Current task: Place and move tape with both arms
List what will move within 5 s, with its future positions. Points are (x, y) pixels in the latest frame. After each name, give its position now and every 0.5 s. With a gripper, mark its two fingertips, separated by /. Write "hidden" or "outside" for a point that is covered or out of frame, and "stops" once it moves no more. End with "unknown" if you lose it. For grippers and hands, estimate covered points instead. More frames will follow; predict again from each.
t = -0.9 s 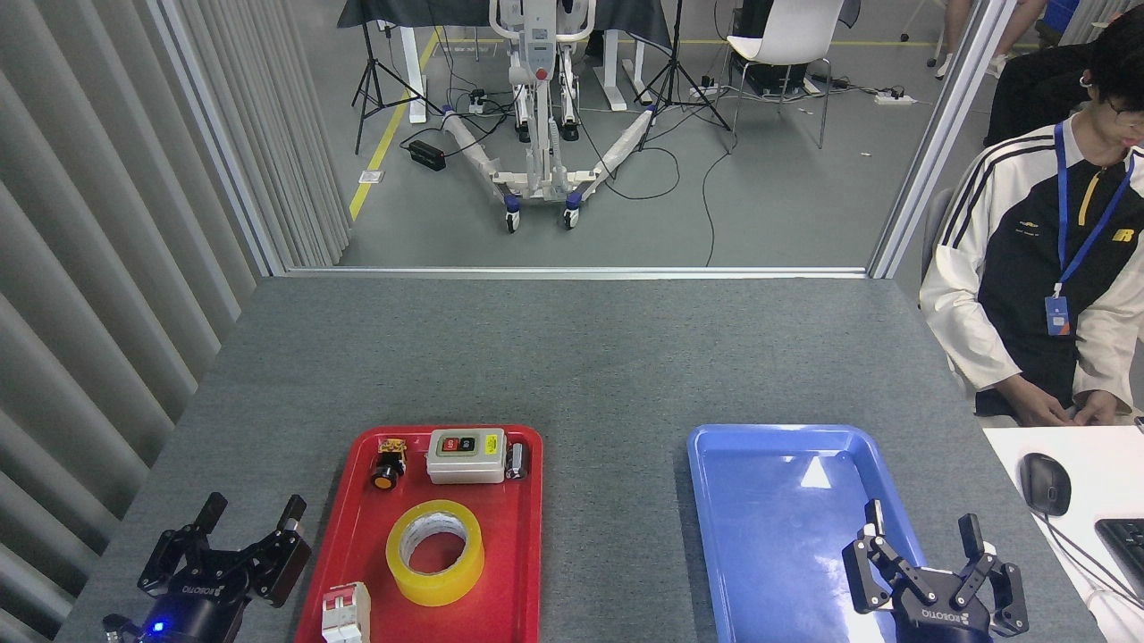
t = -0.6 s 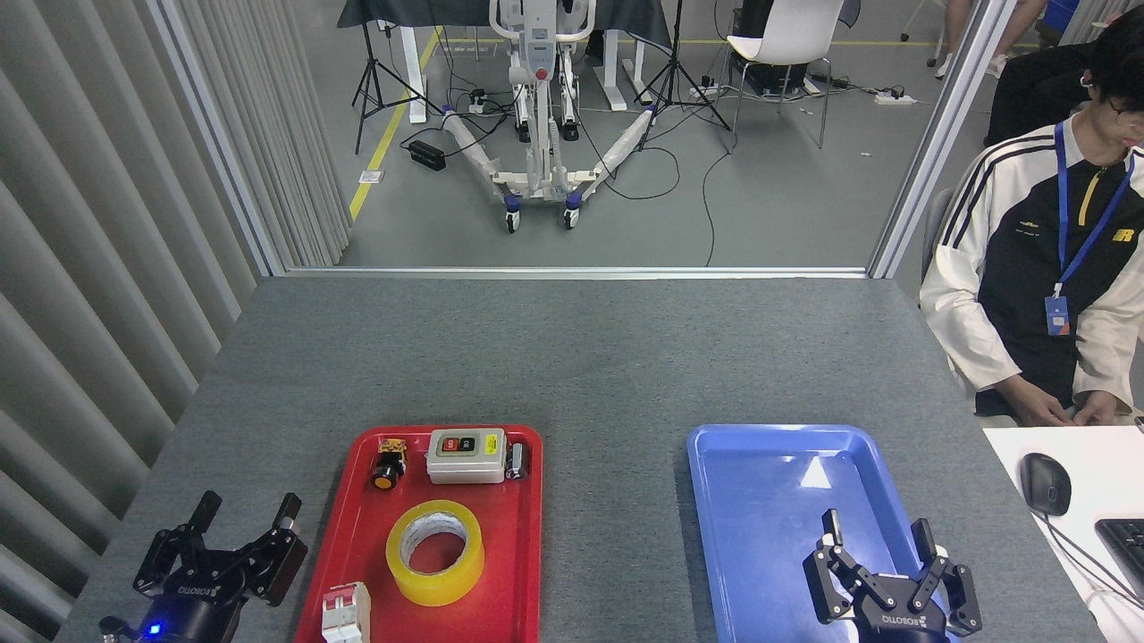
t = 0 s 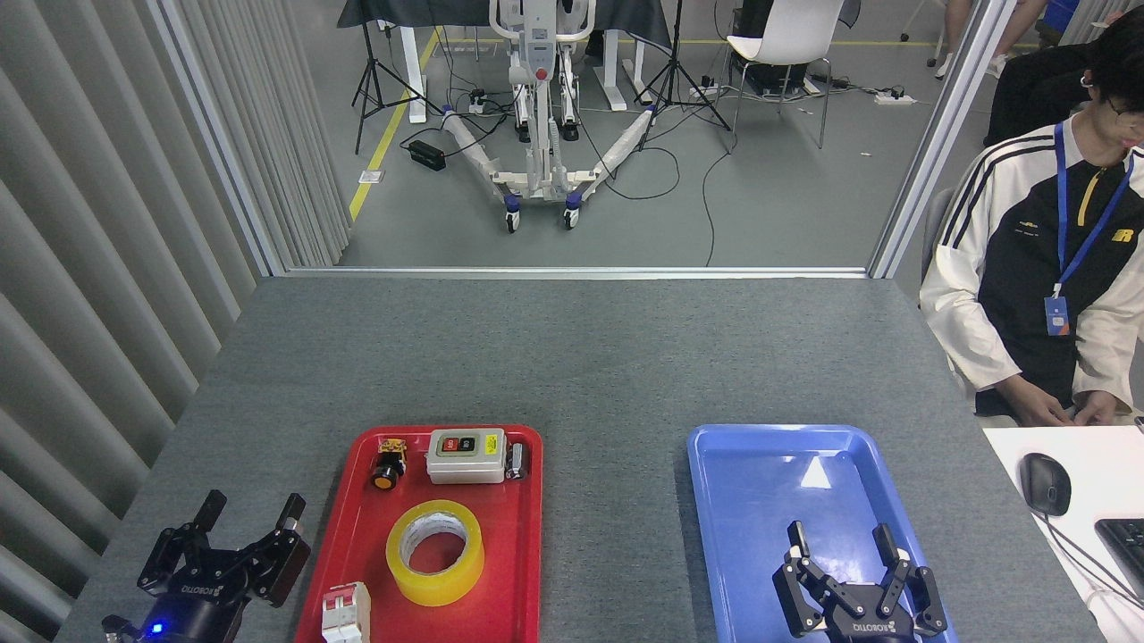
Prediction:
yellow tape roll: (434, 552) (434, 552) (434, 552) (434, 552) (434, 552) (434, 552) (440, 561) (470, 539) (541, 492) (590, 533) (618, 550)
robot's left gripper: (223, 488)/(295, 491) (228, 481)/(300, 484) (230, 469)/(302, 474) (325, 484)/(389, 501) (365, 503)/(426, 521) (365, 505)/(418, 524) (379, 524)/(412, 536) (452, 522)/(452, 522) (551, 482)/(551, 482) (594, 520)/(594, 520) (615, 530)/(615, 530)
robot's right gripper: (876, 523)/(797, 521) (862, 522)/(784, 521) (856, 521)/(776, 523) (854, 511)/(774, 515) (855, 505)/(774, 511) (857, 510)/(775, 515) (848, 511)/(767, 519) (843, 509)/(763, 521) (819, 502)/(740, 537) (734, 531)/(674, 605) (644, 568)/outside

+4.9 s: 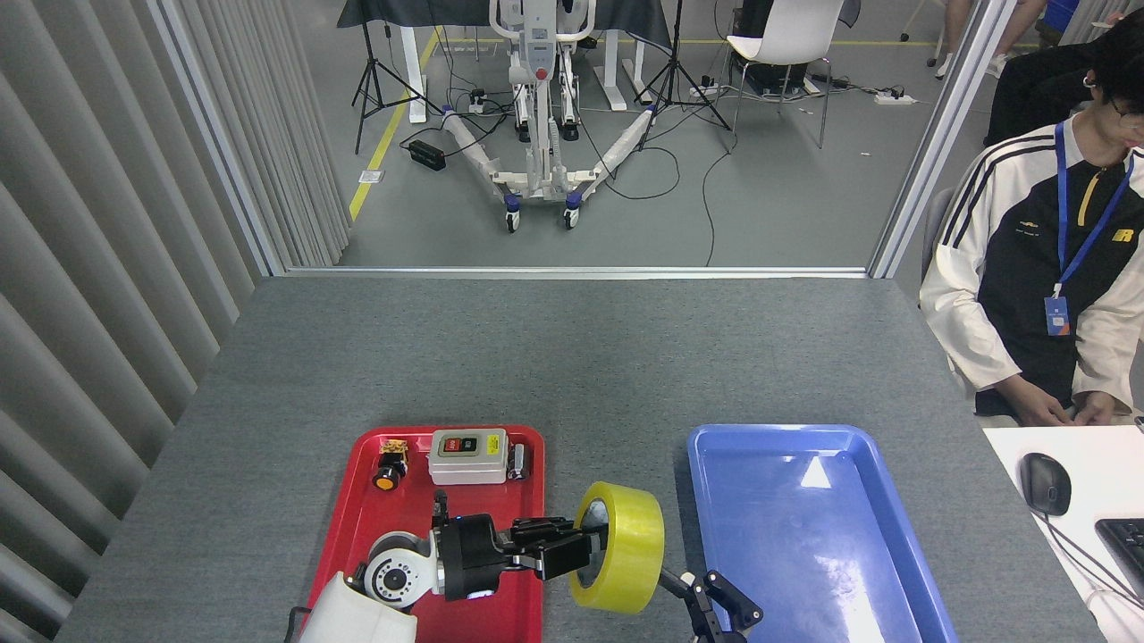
yellow tape roll: (617, 547) (624, 568) (641, 577) (729, 537) (799, 510) (808, 539) (819, 529) (830, 515) (836, 497) stops
robot's left gripper: (615, 528)/(615, 528) (623, 546)/(623, 546) (600, 536)/(625, 561) (459, 470)/(478, 475) (339, 452)/(399, 465) (309, 453)/(380, 462) (314, 437)/(384, 446) (312, 436)/(382, 445) (309, 434)/(379, 443) stops
robot's right gripper: (651, 567)/outside (606, 593)/(595, 612) (601, 610)/(601, 610) (673, 551)/(673, 551) (750, 512)/(750, 512) (762, 553)/(762, 553) (820, 521)/(749, 525) (830, 512)/(758, 514) (840, 518)/(767, 519) (887, 476)/(806, 475) (889, 489)/(807, 489)

